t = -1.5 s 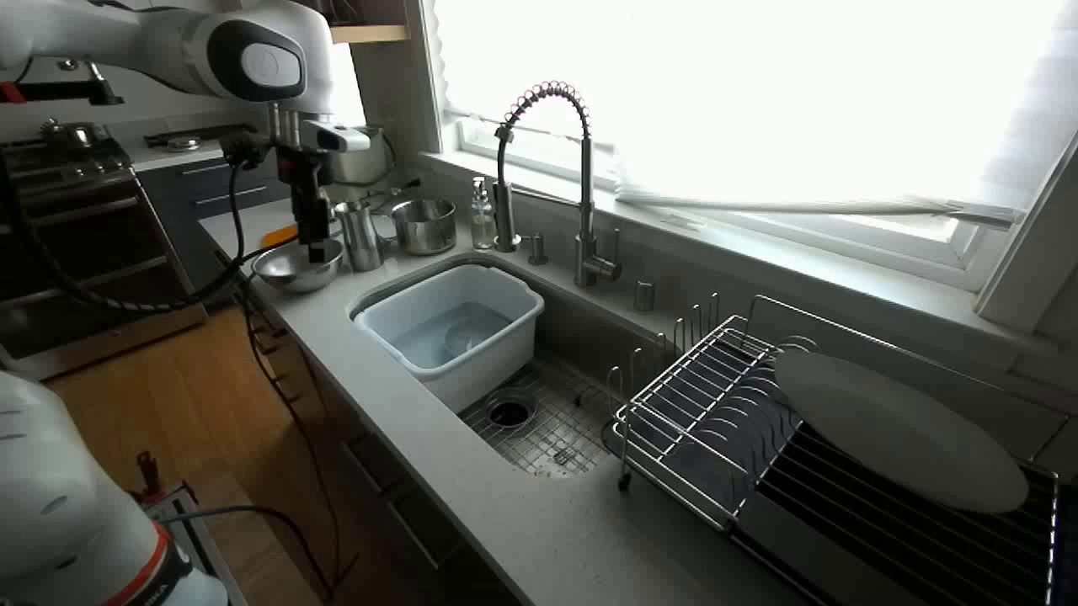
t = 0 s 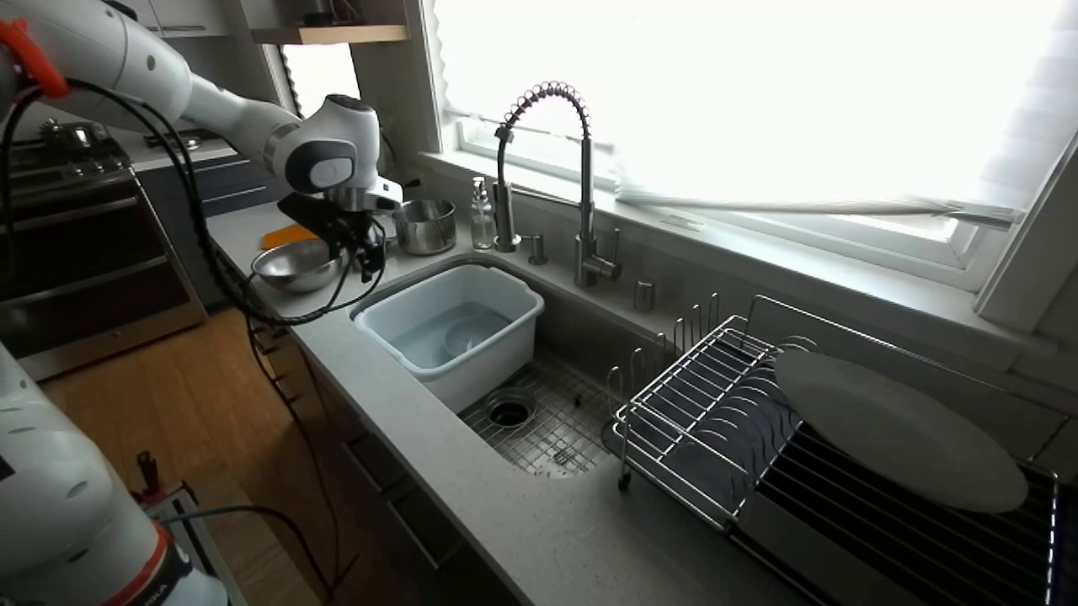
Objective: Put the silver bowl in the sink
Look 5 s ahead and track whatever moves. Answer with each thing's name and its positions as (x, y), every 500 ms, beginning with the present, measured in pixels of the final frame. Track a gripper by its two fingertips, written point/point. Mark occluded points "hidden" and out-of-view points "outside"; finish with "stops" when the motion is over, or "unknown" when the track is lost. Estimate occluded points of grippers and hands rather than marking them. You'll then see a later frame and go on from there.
silver bowl: (298, 266) (298, 266) (298, 266) (295, 262) (289, 256) (274, 250) (249, 243) (240, 256) (278, 282) (293, 288) (320, 299)
gripper: (367, 280)/(337, 260) (359, 272)/(328, 249) (339, 276)/(309, 252) (329, 273)/(308, 255) (323, 275)/(319, 272) (324, 275)/(322, 273) (297, 267)/(294, 265) (285, 274)/(282, 272) (314, 300)/(312, 298) (319, 305)/(317, 303) (347, 318)/(345, 316)

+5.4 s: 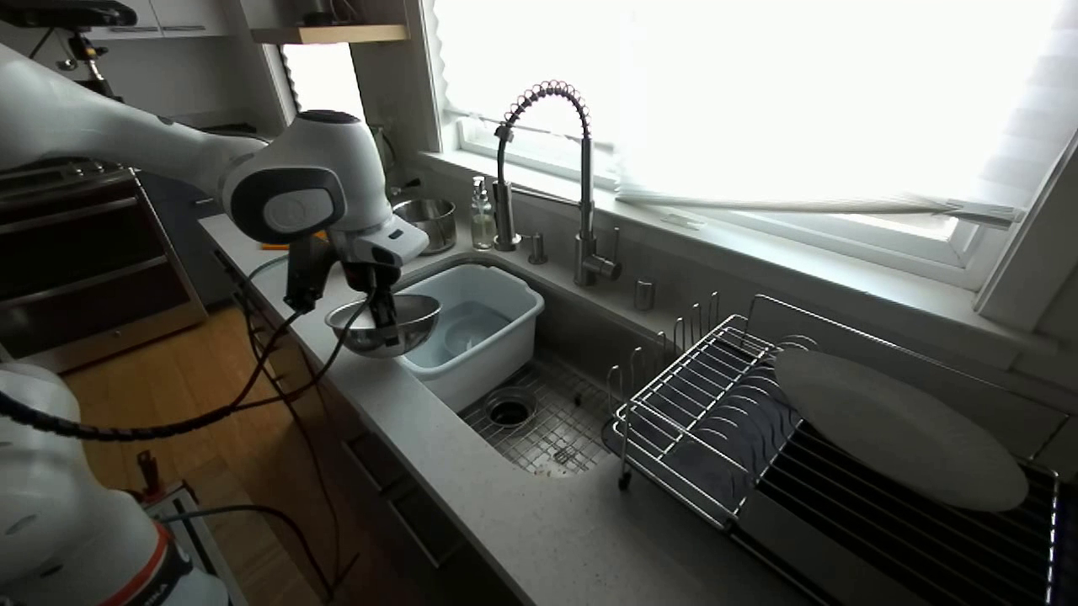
silver bowl: (382, 325) (441, 341) (441, 340) (489, 351) (515, 360) (541, 368) (549, 377) (549, 392) stops
gripper: (394, 346)/(393, 343) (439, 375)/(440, 371) (438, 373)/(438, 370) (474, 389)/(474, 386) (527, 406)/(528, 403) (550, 404)/(550, 401) (555, 415)/(554, 413) (556, 430)/(556, 427) (568, 427)/(564, 409) (575, 394)/(570, 357) (573, 358)/(570, 322)

